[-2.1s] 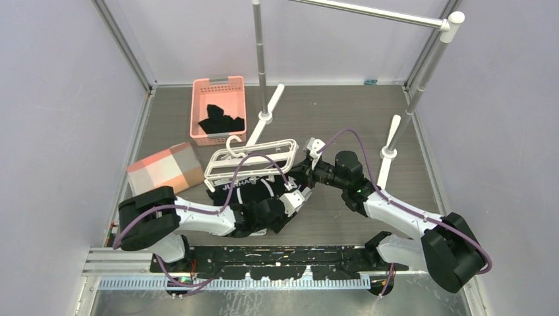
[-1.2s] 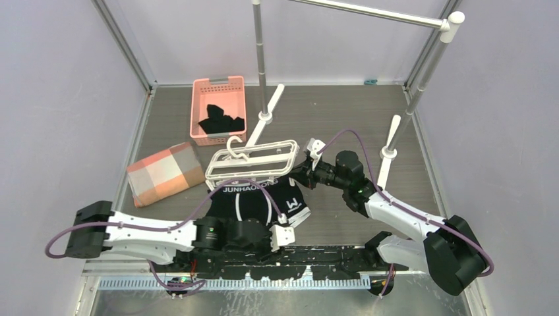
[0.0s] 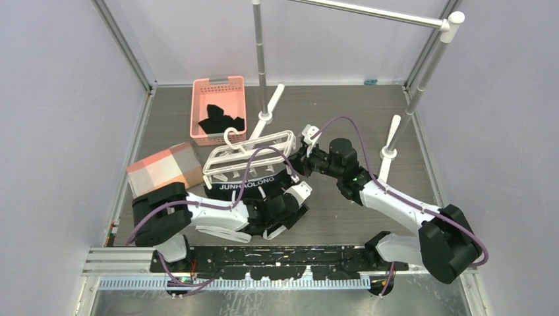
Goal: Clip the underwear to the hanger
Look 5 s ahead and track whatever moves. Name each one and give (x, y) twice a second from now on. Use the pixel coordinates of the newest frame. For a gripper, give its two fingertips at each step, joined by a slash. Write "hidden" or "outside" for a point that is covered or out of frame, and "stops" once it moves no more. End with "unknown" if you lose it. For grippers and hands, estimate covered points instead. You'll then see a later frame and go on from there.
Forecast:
black underwear with white trim: (252, 207) (251, 210) (250, 216) (249, 219) stops
robot's left gripper: (282, 199)/(296, 213) (292, 210)/(293, 212) (287, 231)/(287, 232) (281, 243)/(283, 249) (278, 205)/(285, 217) (276, 187)/(286, 199) (275, 205)/(284, 214) (281, 225)/(283, 228) (277, 216)/(283, 226) (270, 192)/(278, 204) (273, 188)/(280, 203)

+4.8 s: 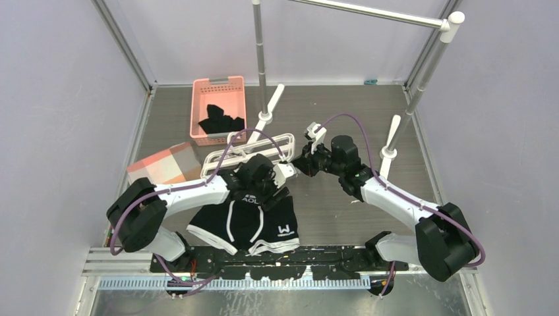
robot's left gripper: (271, 190)/(280, 204) (273, 192)/(279, 207) (273, 192)/(279, 205) (277, 198)/(277, 199) (278, 196)/(278, 197) (273, 215)/(273, 218) (264, 232)/(261, 241) (272, 218)/(266, 240) (264, 217)/(260, 236) (261, 218)/(257, 235) (259, 223)/(256, 235)

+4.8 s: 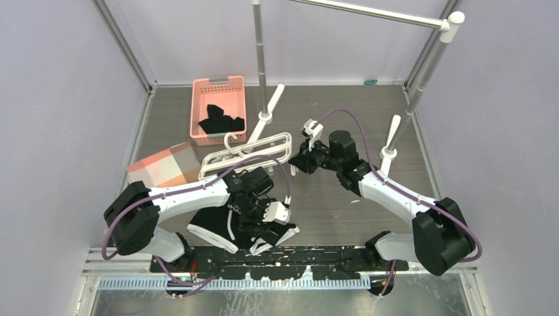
white clip hanger: (245, 158) (245, 158) (245, 157) (245, 157) (245, 158) (246, 159) (249, 164) (251, 167) (251, 169) stops
robot's left gripper: (260, 221)/(256, 236) (258, 223)/(256, 235) (256, 228)/(254, 235) (254, 234)/(253, 239) (257, 234)/(256, 237) (263, 228)/(263, 229) (271, 213)/(271, 214) (278, 207)/(278, 208) (278, 205)/(278, 205) stops
robot's right gripper: (289, 161)/(290, 159) (289, 161)/(290, 159) (289, 160)/(290, 158) (289, 160)/(290, 158) (289, 160)/(290, 159) (288, 163)/(289, 161) (289, 171)/(291, 170) (286, 181)/(287, 180) (285, 186)/(286, 185) stops

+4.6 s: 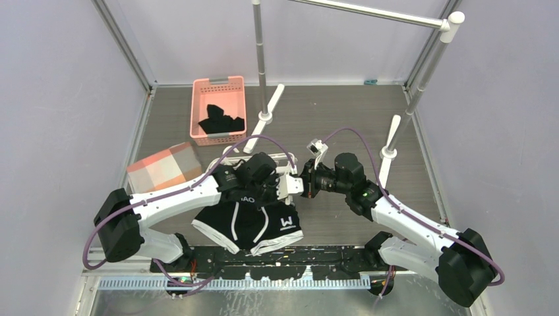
robot's left gripper: (278, 203)/(278, 203) (279, 200)/(279, 201) (277, 201)/(277, 201) (276, 199)/(276, 200) (276, 198)/(276, 199) (276, 199)/(276, 200) (275, 191)/(276, 201) (250, 169)/(260, 188) (225, 161)/(241, 179) (211, 168)/(228, 185) (206, 172)/(223, 189)
robot's right gripper: (285, 187)/(286, 186) (282, 189)/(283, 188) (281, 188)/(282, 187) (281, 188)/(282, 186) (281, 188)/(282, 186) (280, 190)/(286, 183) (286, 187)/(297, 178) (292, 186)/(304, 174) (270, 189)/(274, 173) (260, 181)/(259, 165) (262, 183)/(260, 169)

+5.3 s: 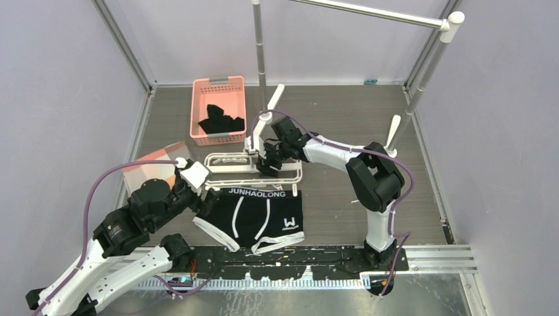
white clip hanger: (253, 170) (253, 170) (258, 165) (267, 157) (279, 158) (287, 161) (286, 159) (285, 159) (283, 153) (282, 147) (291, 144)
black underwear with white trim: (251, 218) (251, 218) (260, 212) (276, 200) (282, 202) (284, 204) (284, 204) (284, 204) (284, 201) (284, 197) (298, 184)
robot's right gripper: (260, 176)/(259, 161) (260, 173)/(260, 165) (262, 171)/(262, 165) (270, 153)/(270, 145) (289, 163)/(290, 156) (294, 159)/(296, 153) (299, 149)/(304, 138) (284, 152)/(295, 144) (288, 140)/(294, 138) (288, 134)/(290, 133) (296, 115)/(298, 114)

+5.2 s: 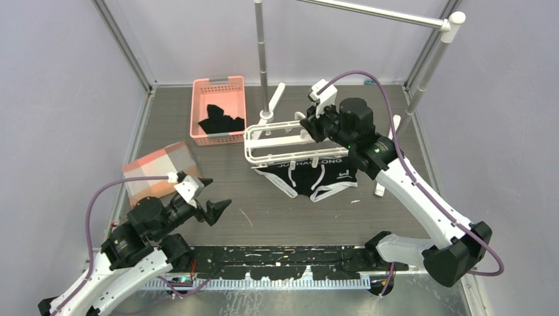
white clip hanger: (297, 143) (305, 162) (310, 176) (307, 170) (304, 164) (302, 159) stops
black underwear with white trim: (307, 176) (313, 190) (316, 200) (316, 198) stops
robot's left gripper: (214, 180)/(232, 198) (234, 178)/(248, 196) (236, 185)/(251, 199) (233, 188)/(249, 199) (230, 190)/(249, 199) (235, 193)/(252, 197) (237, 192)/(250, 195) (235, 191)/(251, 194) (238, 188)/(253, 187) (244, 185)/(257, 184) (238, 189)/(251, 191)
robot's right gripper: (301, 121)/(303, 119) (313, 131)/(315, 129) (304, 153)/(306, 152) (302, 139)/(305, 137) (304, 131)/(316, 123) (295, 156)/(305, 145) (275, 185)/(283, 177) (269, 185)/(278, 178) (270, 186)/(279, 178) (281, 184)/(284, 173) (276, 175)/(274, 162)

